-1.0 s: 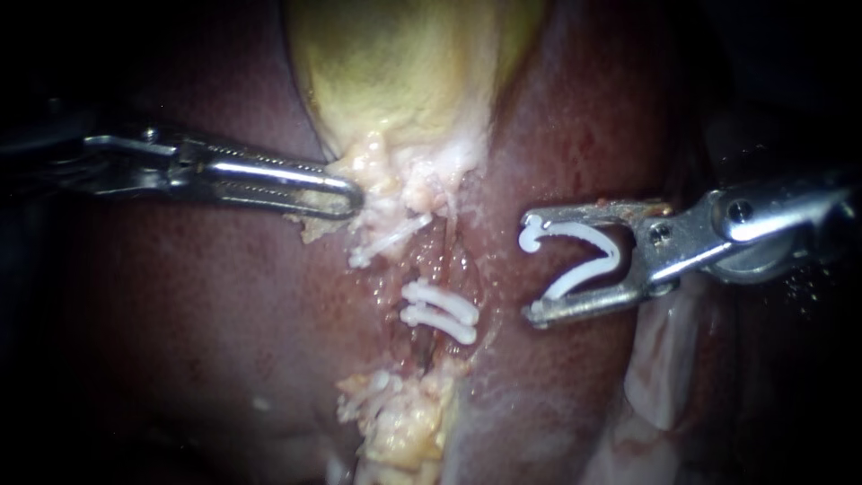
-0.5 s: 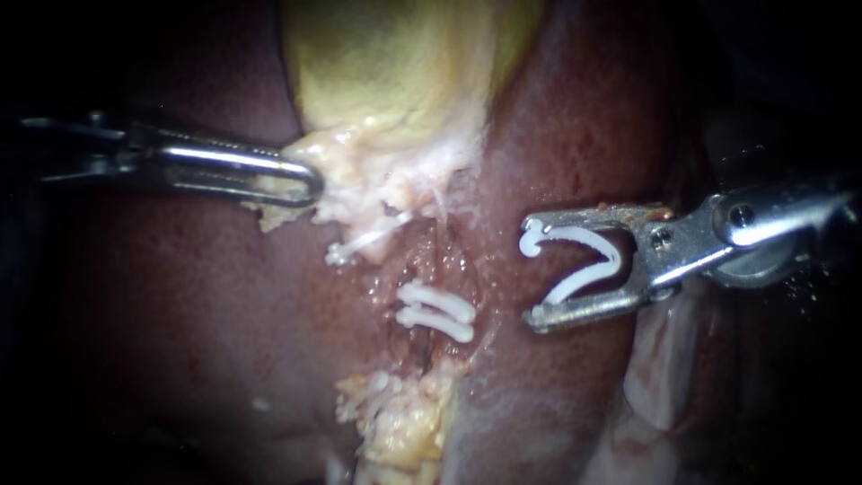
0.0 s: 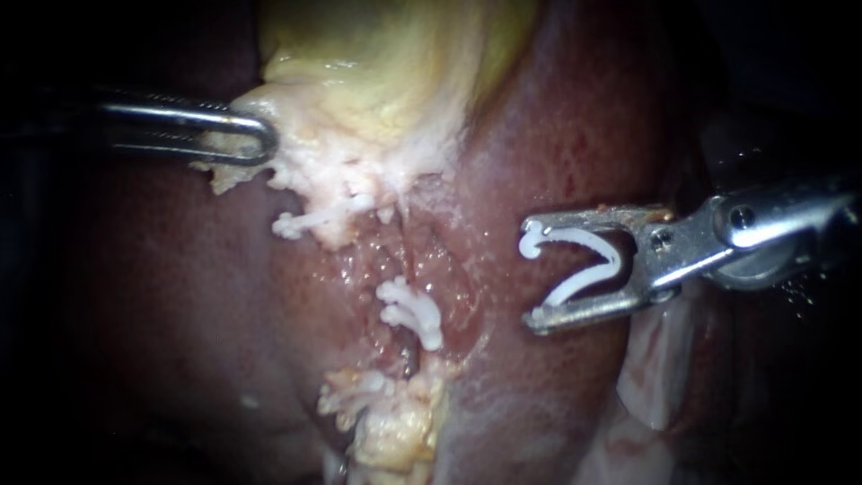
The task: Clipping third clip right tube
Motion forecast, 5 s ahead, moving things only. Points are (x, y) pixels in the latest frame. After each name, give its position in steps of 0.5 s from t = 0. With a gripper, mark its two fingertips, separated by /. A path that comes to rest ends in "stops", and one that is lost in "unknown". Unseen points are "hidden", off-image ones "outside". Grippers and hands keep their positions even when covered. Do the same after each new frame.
white surgical clip: (574, 264) (545, 265) (511, 275) (488, 258) (457, 250) (429, 249) (418, 264) (410, 265) (406, 256) (402, 249) (397, 244)
right gripper: (524, 225)/(527, 322) (494, 228)/(494, 322) (464, 243)/(464, 330) (446, 227)/(444, 304) (417, 220)/(412, 292) (387, 220)/(381, 290) (369, 233)/(370, 306) (359, 234)/(360, 306) (355, 229)/(353, 292) (351, 230)/(348, 278) (346, 233)/(343, 265)

